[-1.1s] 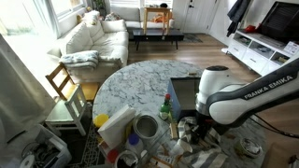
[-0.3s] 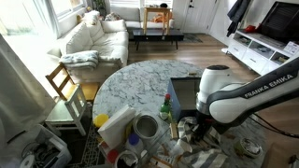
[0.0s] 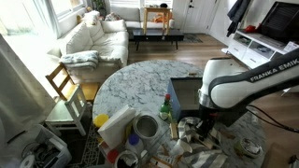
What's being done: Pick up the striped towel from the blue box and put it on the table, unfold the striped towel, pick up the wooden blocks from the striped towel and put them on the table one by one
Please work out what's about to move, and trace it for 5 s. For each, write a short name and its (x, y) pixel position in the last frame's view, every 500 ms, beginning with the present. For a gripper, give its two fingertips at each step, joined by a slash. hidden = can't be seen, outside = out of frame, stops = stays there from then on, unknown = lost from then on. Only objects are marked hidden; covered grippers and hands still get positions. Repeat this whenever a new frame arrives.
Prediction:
wooden block: (204, 141) (228, 139) (247, 132) (247, 133) (237, 128) (233, 128) (229, 128) stops
gripper: (204, 138)/(201, 140) (228, 136)/(227, 139) (246, 129)/(246, 132) (246, 131)/(246, 134) (237, 128)/(236, 130) (229, 124)/(229, 127) (226, 126)/(226, 128) (226, 123)/(225, 129) (230, 117)/(228, 130) (236, 116)/(234, 129) (235, 102)/(232, 113)

